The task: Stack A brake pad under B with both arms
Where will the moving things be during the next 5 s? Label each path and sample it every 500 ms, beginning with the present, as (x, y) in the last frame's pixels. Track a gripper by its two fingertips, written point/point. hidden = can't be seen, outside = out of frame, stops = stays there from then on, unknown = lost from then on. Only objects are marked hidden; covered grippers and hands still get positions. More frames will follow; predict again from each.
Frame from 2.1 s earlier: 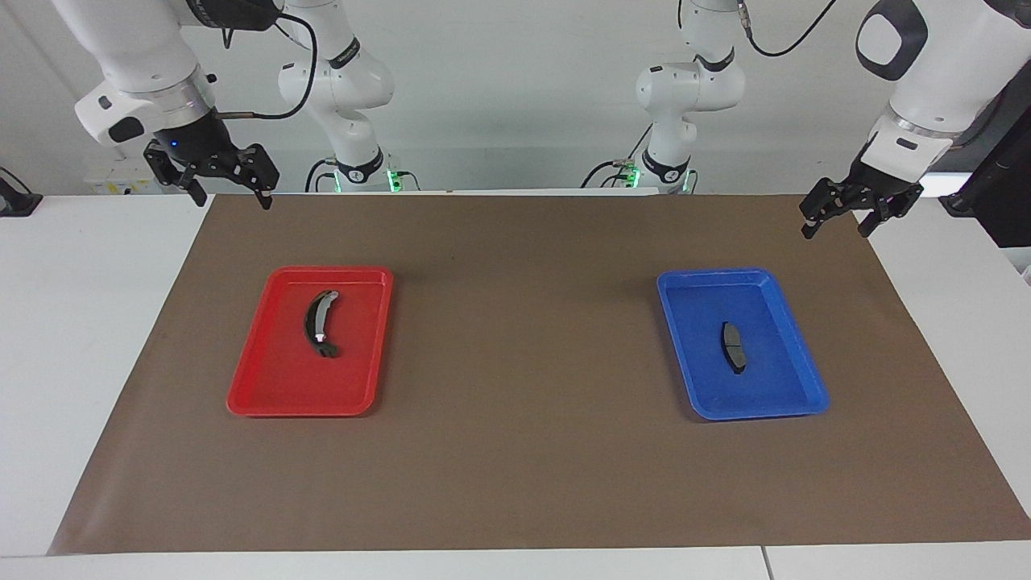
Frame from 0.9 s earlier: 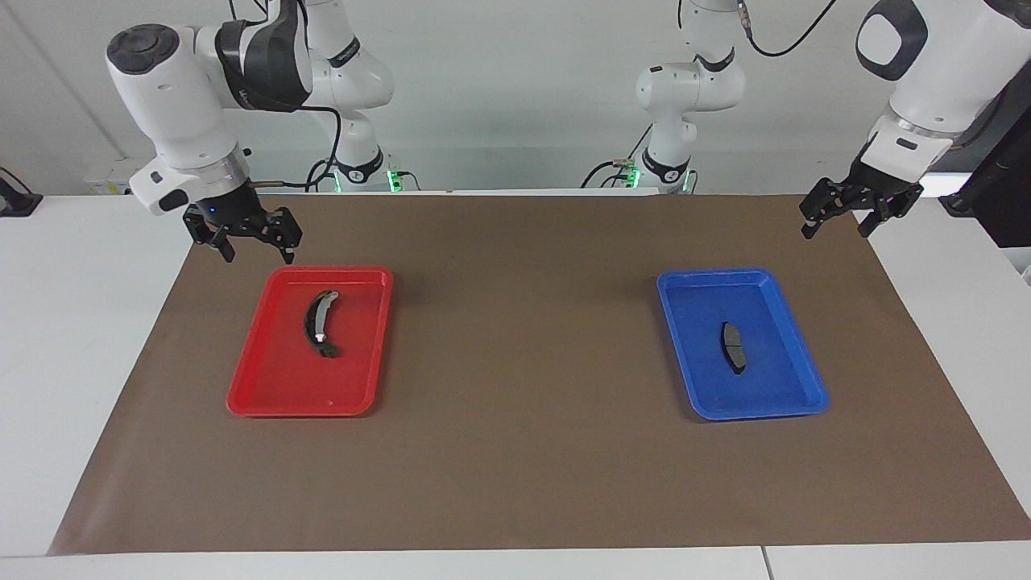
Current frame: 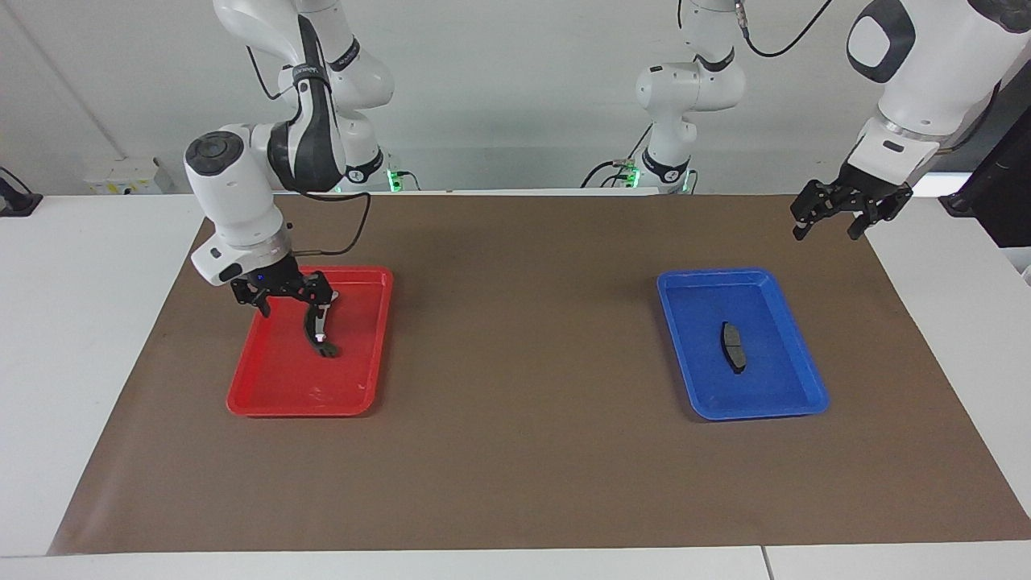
curved brake shoe: (321, 324) (321, 324) (321, 324) (321, 324) (319, 324) (310, 326) (331, 331) (371, 335) (417, 341) (478, 339) (519, 333)
small dark brake pad: (733, 346) (733, 346) (733, 346) (733, 346) (740, 346) (713, 330) (611, 328) (539, 337) stops
robot's left gripper: (805, 232)/(857, 231) (777, 272)/(824, 275) (717, 323)/(761, 325) (718, 348)/(758, 348) (734, 354)/(752, 354) (712, 333)/(731, 333) (593, 329)/(612, 328) (531, 342)/(557, 341) (581, 328)/(626, 325) (704, 297)/(752, 294) (813, 223)/(867, 222)
robot's right gripper: (267, 313)/(317, 314) (288, 324)/(334, 321) (296, 332)/(339, 329) (297, 330)/(337, 326) (306, 329)/(326, 326) (292, 327)/(314, 325) (317, 332)/(340, 330) (352, 337)/(374, 335) (404, 344)/(425, 343) (464, 344)/(485, 343) (501, 337)/(521, 337)

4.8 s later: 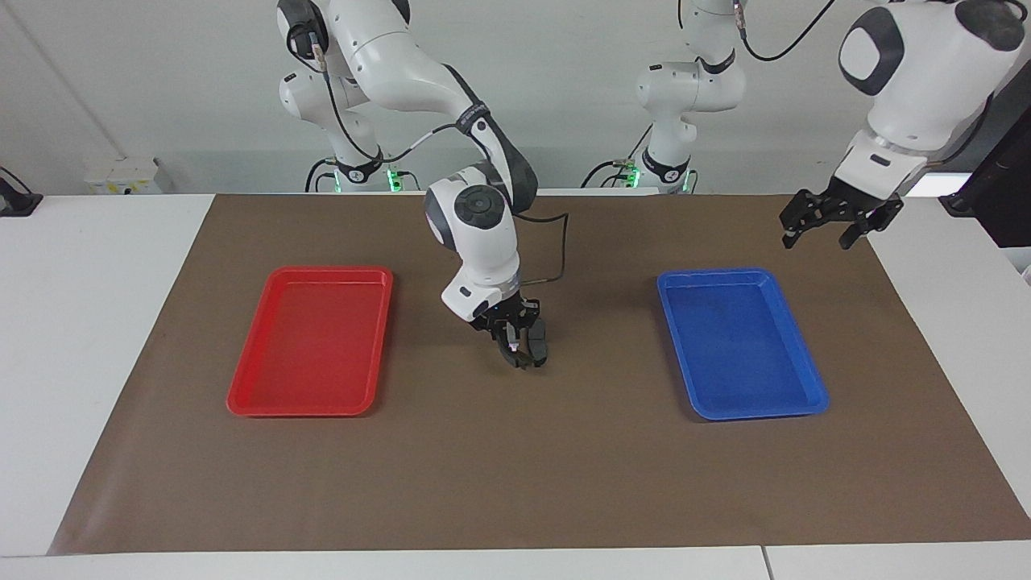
robot's left gripper: (792, 243)/(845, 243) (807, 224)/(861, 224) stops
robot's right gripper: (495, 338)/(515, 337) (503, 338)/(523, 337) (509, 339)/(529, 338) (511, 339)/(530, 338) (517, 339)/(537, 337) (515, 339)/(534, 337) (514, 338)/(534, 337) (504, 337)/(547, 333) (466, 342)/(513, 342) (324, 298)/(375, 308) (229, 227)/(281, 238)

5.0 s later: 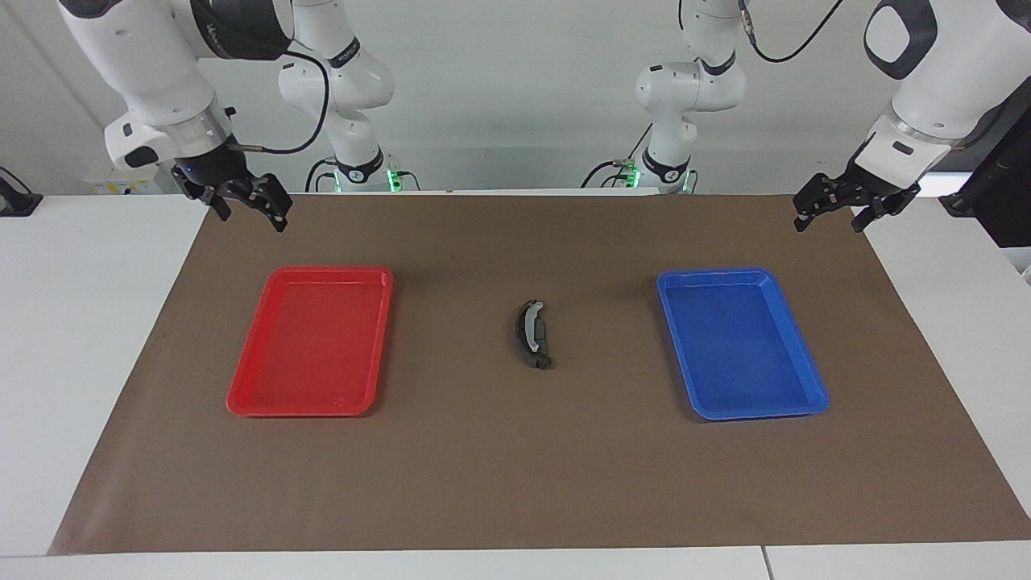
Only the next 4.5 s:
robot's right gripper: (228, 222)/(279, 232) (225, 208)/(282, 212) stops

